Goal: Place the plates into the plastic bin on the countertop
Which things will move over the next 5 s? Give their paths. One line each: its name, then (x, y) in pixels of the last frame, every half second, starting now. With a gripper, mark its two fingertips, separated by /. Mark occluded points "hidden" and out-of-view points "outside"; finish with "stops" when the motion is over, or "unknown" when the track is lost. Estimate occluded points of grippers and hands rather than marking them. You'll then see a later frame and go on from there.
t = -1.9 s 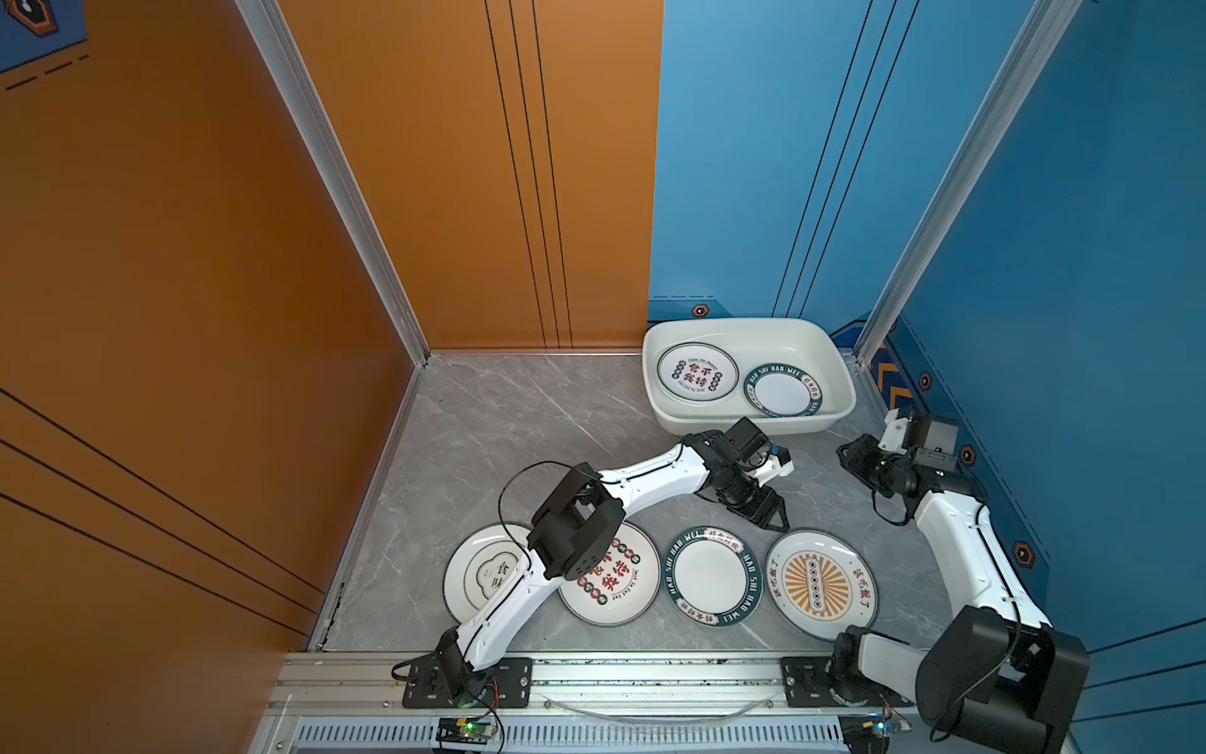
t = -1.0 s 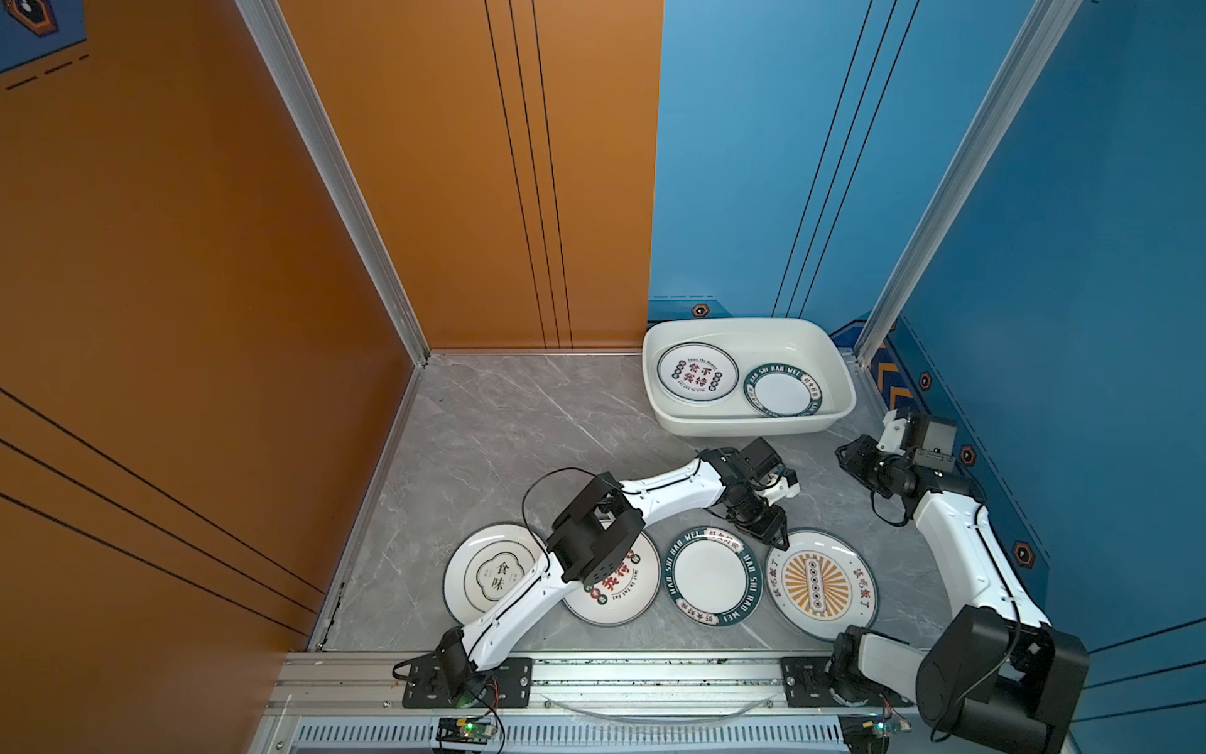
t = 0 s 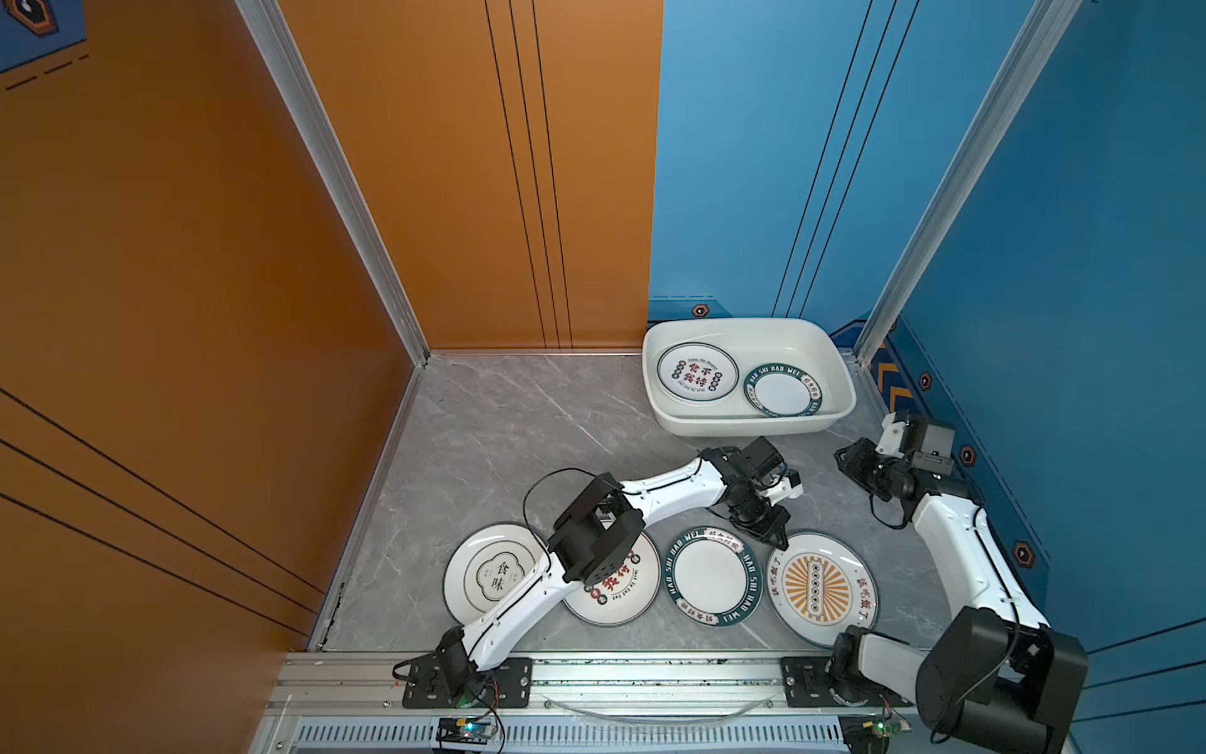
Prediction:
orange sunburst plate: (822, 588) (809, 556) (766, 514) (712, 483) (679, 474) (668, 472) (661, 471) (658, 474) (670, 450) (698, 397) (713, 371)
robot's left gripper: (783, 546)/(786, 547) (772, 521)/(774, 521) (725, 488)/(727, 488) (669, 464)/(671, 464) (633, 463)/(635, 462) (617, 463)/(619, 462) (614, 462)/(616, 461) (613, 462)/(615, 461) (594, 459)/(620, 454) (551, 465)/(585, 454) (540, 466)/(573, 451)
robot's right gripper: (836, 454)/(847, 462) (836, 455)/(847, 463) (827, 446)/(844, 461) (771, 442)/(786, 454) (728, 443)/(739, 452) (704, 453)/(714, 458) (686, 463)/(691, 466) (685, 462)/(686, 463) (685, 454)/(687, 454) (719, 396)/(720, 397) (742, 365)/(744, 366)

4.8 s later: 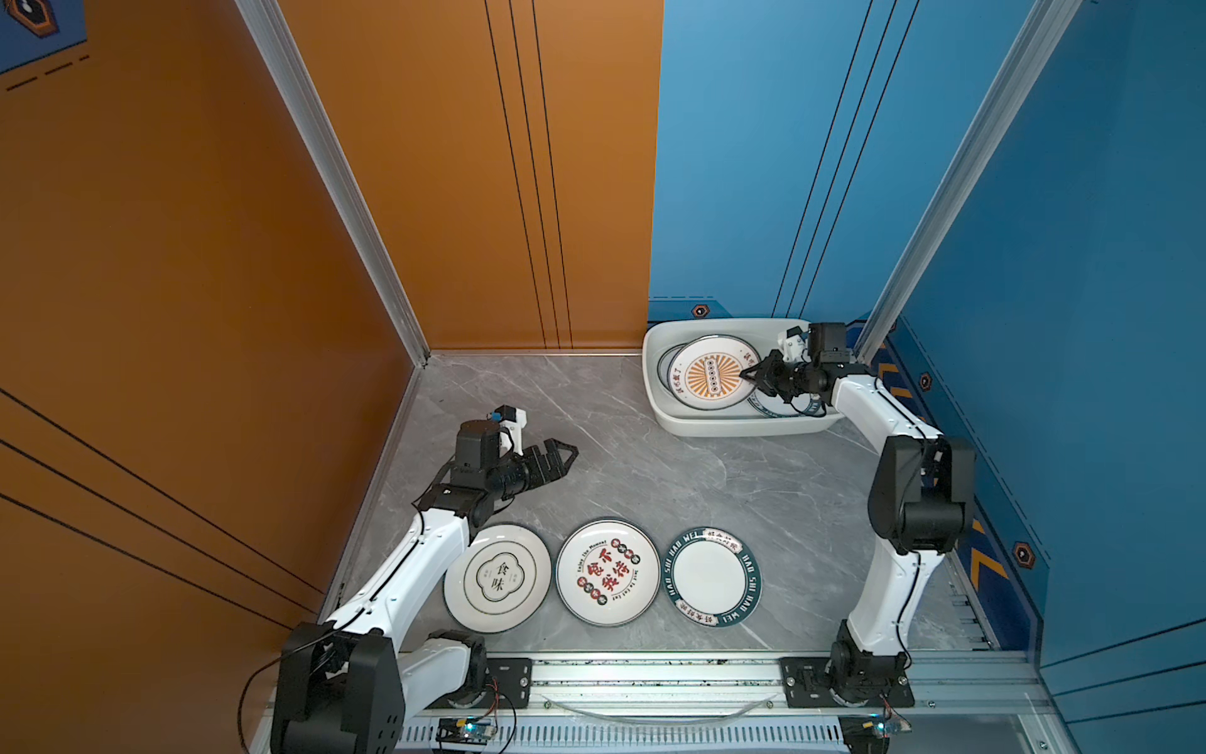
robot's left gripper: (543, 465)/(576, 451) (540, 465)/(573, 451) (538, 464)/(571, 449) (539, 465)/(571, 449) (540, 467)/(571, 452) (540, 468)/(572, 452) (582, 478)/(616, 472) (645, 484)/(674, 493) (667, 511)/(685, 518) (672, 524)/(688, 532) (675, 533)/(689, 542)
robot's right gripper: (741, 374)/(743, 375) (740, 364)/(741, 365) (735, 371)/(737, 372) (734, 371)/(740, 376) (735, 379)/(745, 385) (741, 375)/(752, 380) (763, 364)/(777, 370) (783, 452)/(797, 459) (780, 475)/(793, 483) stops

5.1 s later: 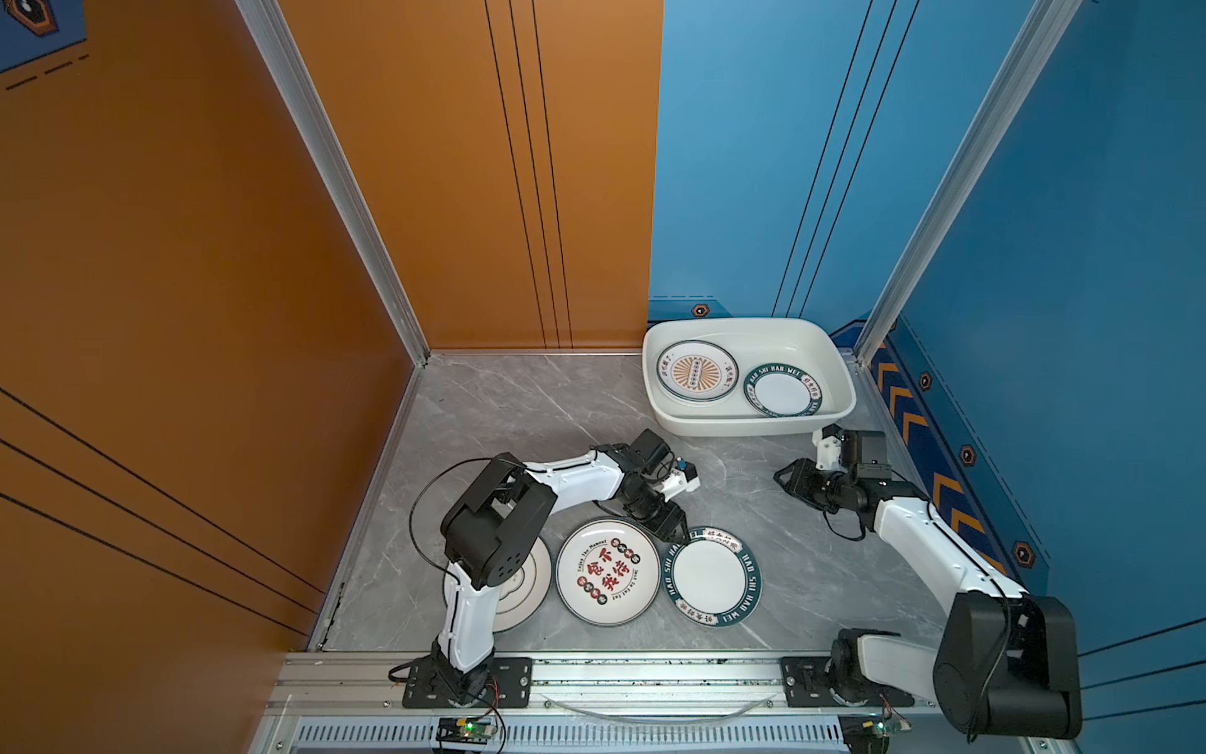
green-rimmed white plate: (712, 575) (712, 575) (714, 584) (716, 576) (701, 523) (685, 484) (675, 471) (668, 464) (668, 439) (694, 381) (729, 379)
robot's left gripper: (675, 535)/(689, 544) (678, 544)/(686, 549) (684, 550)/(686, 551) (688, 540)/(689, 541) (670, 494)/(671, 494) (645, 463)/(647, 463) (636, 457)/(637, 456) (624, 460)/(629, 459) (591, 465)/(623, 462) (526, 468)/(558, 452) (522, 473)/(554, 456)
robot's right gripper: (775, 477)/(788, 484) (773, 477)/(786, 484) (772, 478)/(785, 485) (768, 478)/(781, 485) (758, 467)/(772, 476) (724, 474)/(736, 481) (695, 479)/(702, 482) (685, 475)/(687, 476) (679, 445)/(681, 446) (707, 389)/(710, 390) (791, 361)/(793, 363)

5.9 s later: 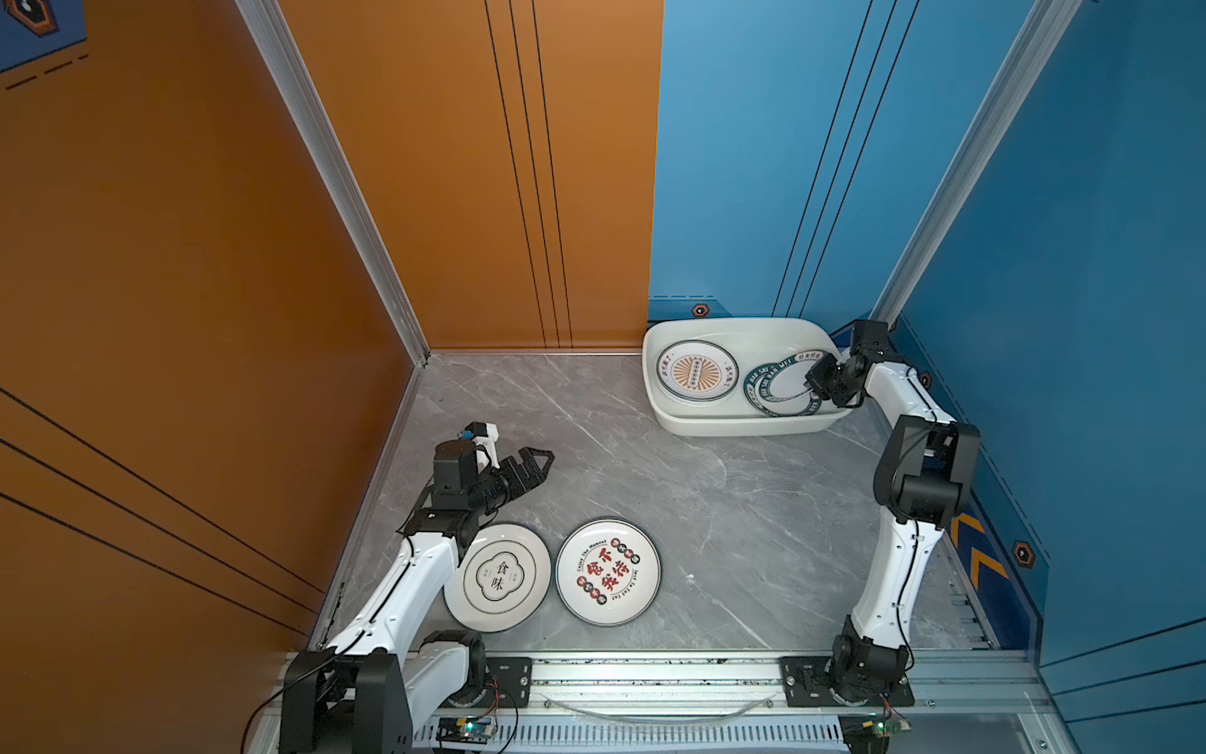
robot's left gripper: (521, 475)/(551, 456) (522, 477)/(552, 457) (522, 477)/(552, 457) (522, 477)/(552, 457) (523, 477)/(553, 458) (524, 478)/(554, 458) (544, 483)/(574, 466) (556, 476)/(588, 463) stops
robot's right gripper: (808, 384)/(810, 386) (804, 389)/(810, 396) (808, 394)/(818, 403) (812, 394)/(822, 403) (817, 395)/(829, 404) (821, 393)/(834, 403) (784, 377)/(799, 386) (710, 483)/(724, 491) (673, 530)/(686, 535) (644, 551)/(656, 554) (640, 555)/(643, 556)

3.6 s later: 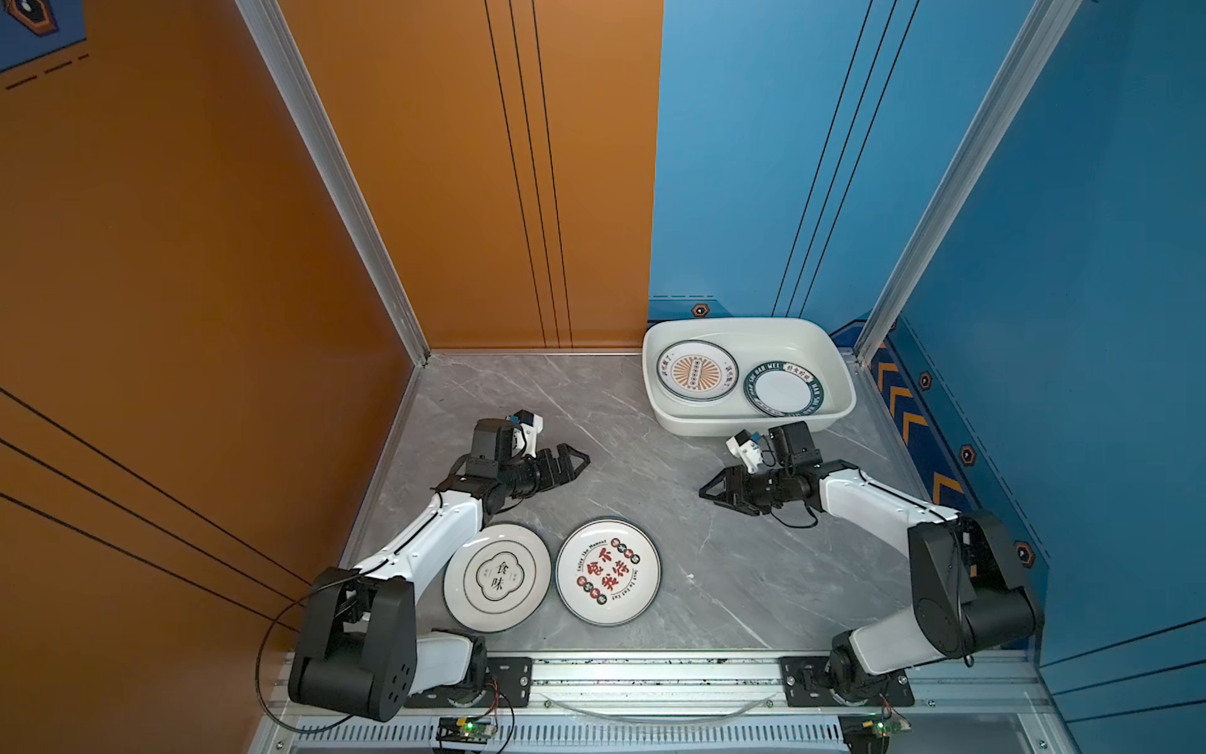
white plate with red characters: (609, 571) (608, 571) (607, 571) (607, 571) (645, 538) (684, 504) (683, 485) (673, 469) (667, 468) stops
robot's left gripper: (557, 474)/(589, 461) (561, 478)/(592, 465) (561, 479)/(593, 466) (561, 479)/(593, 466) (565, 479)/(596, 466) (606, 486)/(633, 478) (638, 480)/(656, 477) (650, 476)/(659, 472) (647, 473)/(649, 471) stops
robot's right gripper: (701, 494)/(715, 501) (667, 536)/(679, 541) (641, 553)/(651, 555) (642, 555)/(643, 556) (669, 535)/(670, 536) (727, 499)/(728, 500) (729, 479)/(730, 480) (710, 467)/(711, 468) (701, 464)/(702, 465) (684, 458)/(690, 463) (677, 459)/(679, 460)

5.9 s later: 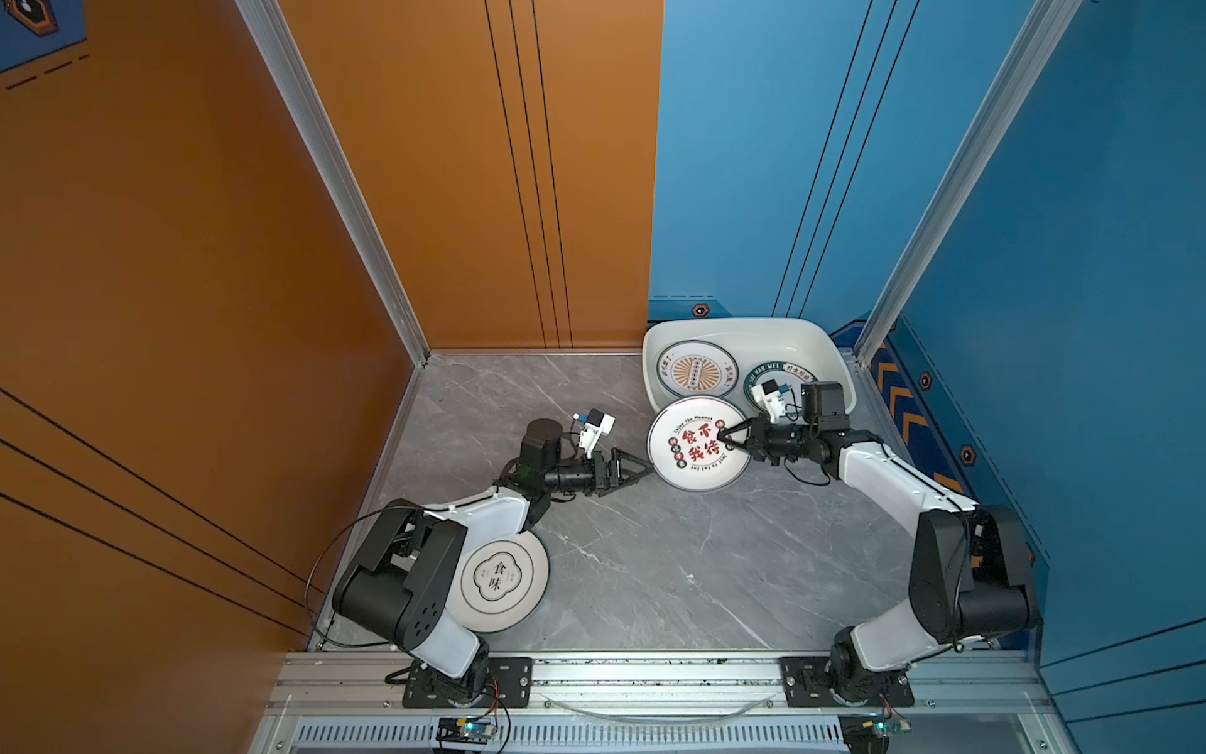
white plate with red characters: (699, 443) (713, 407) (727, 371) (721, 371) (715, 371) (709, 371) (702, 371) stops
robot's left gripper: (638, 478)/(652, 469) (616, 482)/(641, 478) (608, 479)/(634, 474) (607, 478)/(632, 473) (607, 480)/(632, 475) (602, 485)/(630, 478) (599, 486)/(627, 480) (579, 479)/(608, 469) (505, 460)/(533, 439) (485, 468)/(511, 442) (485, 471)/(511, 444)
robot's right gripper: (718, 437)/(720, 439) (750, 388)/(752, 390) (746, 371)/(749, 374) (736, 368)/(740, 372) (733, 369)/(742, 376) (734, 369)/(745, 376) (737, 374)/(748, 380) (731, 378)/(744, 383) (656, 403)/(669, 405) (593, 495)/(605, 496) (559, 551)/(571, 552)

